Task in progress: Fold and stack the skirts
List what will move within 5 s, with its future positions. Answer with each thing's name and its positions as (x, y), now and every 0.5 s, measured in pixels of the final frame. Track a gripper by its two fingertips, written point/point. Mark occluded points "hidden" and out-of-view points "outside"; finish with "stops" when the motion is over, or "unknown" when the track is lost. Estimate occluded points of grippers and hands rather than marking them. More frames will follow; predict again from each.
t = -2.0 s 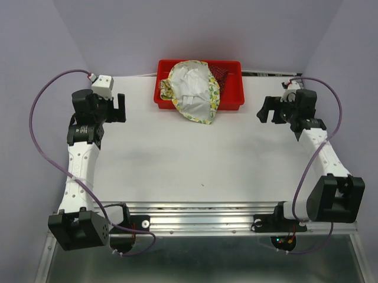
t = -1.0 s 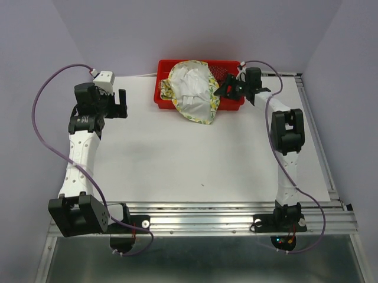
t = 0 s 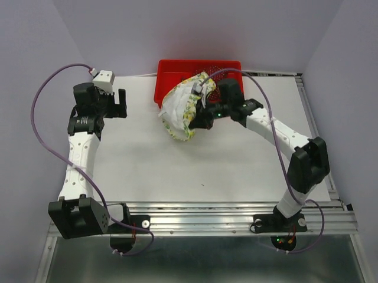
lemon-print skirt: (184, 107) (191, 136) (197, 141) (200, 141) (203, 140) (203, 139) (204, 139) (203, 136) (195, 142) (197, 149) (198, 146)
robot's left gripper: (105, 104)/(126, 106) (123, 114)/(139, 120) (160, 120)/(170, 127) (170, 124)/(178, 129) (174, 126)/(178, 129) (175, 129)/(175, 129) (176, 130)/(184, 134) (169, 129)/(169, 129) (143, 123)/(143, 123) (155, 112)/(163, 115) (158, 143)/(163, 152)
robot's right gripper: (190, 124)/(190, 124) (215, 169)/(215, 169) (223, 161)/(223, 161) (226, 157)/(226, 157) (230, 154)/(230, 154) (231, 149)/(231, 149) (231, 148)/(231, 148) (237, 144)/(237, 144) (248, 137)/(248, 137) (231, 125)/(246, 121) (233, 160)/(240, 151)

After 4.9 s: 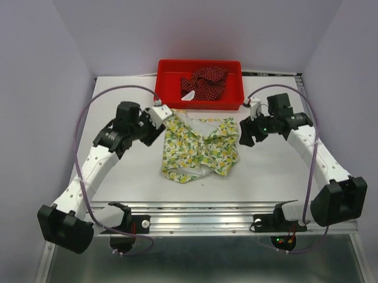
lemon-print skirt: (198, 146) (198, 146) (198, 146) (198, 146) (198, 146) (198, 146) (197, 144) (195, 142) (193, 139) (195, 117) (204, 94)
robot's left gripper: (153, 128)/(159, 136) (163, 166)/(165, 175) (161, 160)/(162, 171) (155, 156)/(157, 167) (156, 156)/(158, 166) (156, 165)/(155, 176) (166, 166)/(161, 179) (166, 166)/(166, 166) (148, 142)/(148, 142) (138, 91)/(138, 91) (170, 87)/(170, 87)
robot's right gripper: (239, 143)/(248, 136) (231, 178)/(235, 166) (231, 174)/(230, 160) (227, 177)/(224, 167) (223, 173)/(223, 173) (223, 170)/(223, 170) (223, 168)/(223, 168) (224, 159)/(224, 159) (243, 141)/(243, 141) (243, 95)/(243, 95) (258, 59)/(258, 59)

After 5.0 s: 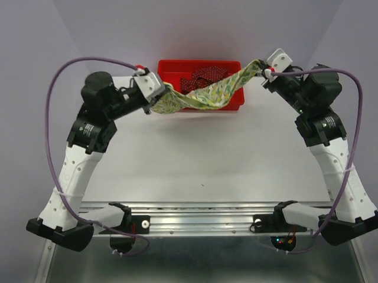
lemon-print skirt: (204, 94) (191, 111) (191, 99) (197, 100) (195, 53) (199, 82) (199, 114) (200, 143) (197, 150) (197, 152) (199, 155)
robot's left gripper: (170, 87)/(170, 87) (144, 70)/(144, 70) (143, 77)/(143, 77) (145, 75)/(145, 75) (144, 30)/(144, 30) (152, 67)/(152, 67) (157, 131)/(157, 131) (161, 164)/(161, 165) (155, 154)/(156, 167) (155, 148)/(156, 151) (162, 160)/(162, 163)
robot's right gripper: (258, 59)/(258, 59) (249, 74)/(249, 74) (255, 67)/(255, 67) (255, 63)/(255, 63) (256, 21)/(256, 21) (249, 68)/(249, 68) (251, 122)/(251, 122) (250, 170)/(250, 165) (253, 165)/(257, 147) (233, 145)/(236, 142) (233, 149)/(237, 147)

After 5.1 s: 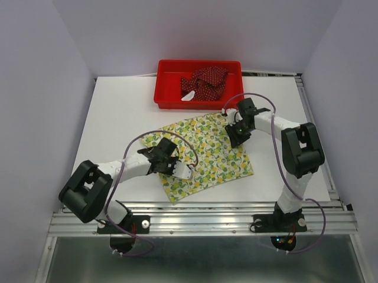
lemon-print skirt: (200, 156) (198, 164) (192, 169) (189, 170) (189, 170) (200, 169) (206, 173) (205, 174) (205, 174) (203, 173) (200, 167)
robot's left gripper: (167, 164)/(166, 166) (212, 182)/(211, 185) (210, 165)/(209, 170) (172, 130)/(173, 135) (170, 143)/(171, 147) (188, 168)/(188, 171) (184, 140)/(184, 146) (162, 129)/(164, 134) (161, 133)/(163, 137) (161, 135)/(161, 135) (159, 117)/(159, 117)
robot's right gripper: (233, 146)/(237, 144) (224, 134)/(228, 131) (200, 134)/(204, 129) (220, 122)/(226, 117) (226, 137)/(231, 132) (224, 130)/(227, 127) (223, 133)/(223, 133) (224, 132)/(224, 132) (224, 132)/(224, 132) (225, 133)/(225, 133) (227, 120)/(227, 120)

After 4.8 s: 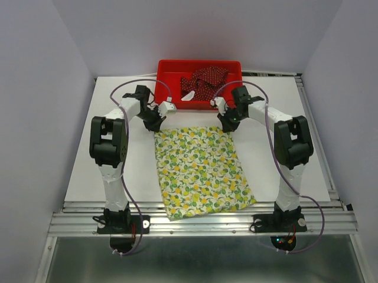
lemon-print skirt: (201, 172) (199, 160) (199, 153) (202, 161) (200, 152) (198, 143) (199, 147) (201, 152) (202, 155) (203, 160) (204, 163)
robot's left gripper: (159, 131)/(159, 131) (159, 106)/(159, 106) (158, 118)/(158, 118) (165, 151)/(165, 151) (165, 140)/(165, 140) (161, 118)/(161, 118) (156, 112)/(156, 112) (163, 155)/(163, 155) (164, 157)/(164, 157) (164, 155)/(164, 155) (167, 164)/(167, 174)
robot's right gripper: (225, 131)/(225, 131) (228, 110)/(228, 110) (232, 120)/(232, 120) (235, 144)/(235, 144) (231, 135)/(231, 135) (230, 115)/(230, 115) (234, 108)/(234, 108) (233, 147)/(233, 147) (233, 149)/(233, 149) (237, 148)/(237, 148) (241, 167)/(243, 149)

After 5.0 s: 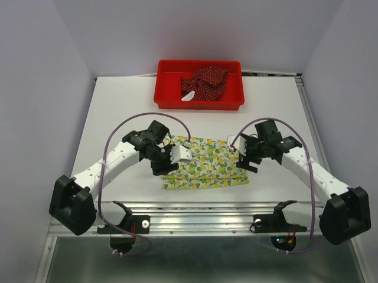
lemon-print skirt: (204, 163) (204, 163) (204, 163) (203, 164) (213, 156) (213, 160) (213, 163) (213, 166) (214, 167) stops
robot's left gripper: (167, 164)/(167, 174) (174, 162)/(175, 164) (162, 147)/(165, 150) (153, 143)/(157, 146) (151, 138)/(155, 140) (156, 128)/(159, 128) (169, 157)/(171, 156) (169, 161)/(174, 158) (173, 157)/(175, 156) (175, 155)/(176, 155) (176, 154)/(176, 154)
robot's right gripper: (241, 167)/(243, 149) (222, 140)/(227, 130) (209, 138)/(213, 129) (192, 143)/(192, 142) (217, 134)/(217, 134) (221, 139)/(226, 141) (221, 136)/(229, 135) (197, 150)/(205, 147) (187, 151)/(194, 148) (182, 151)/(188, 149) (185, 147)/(185, 147)

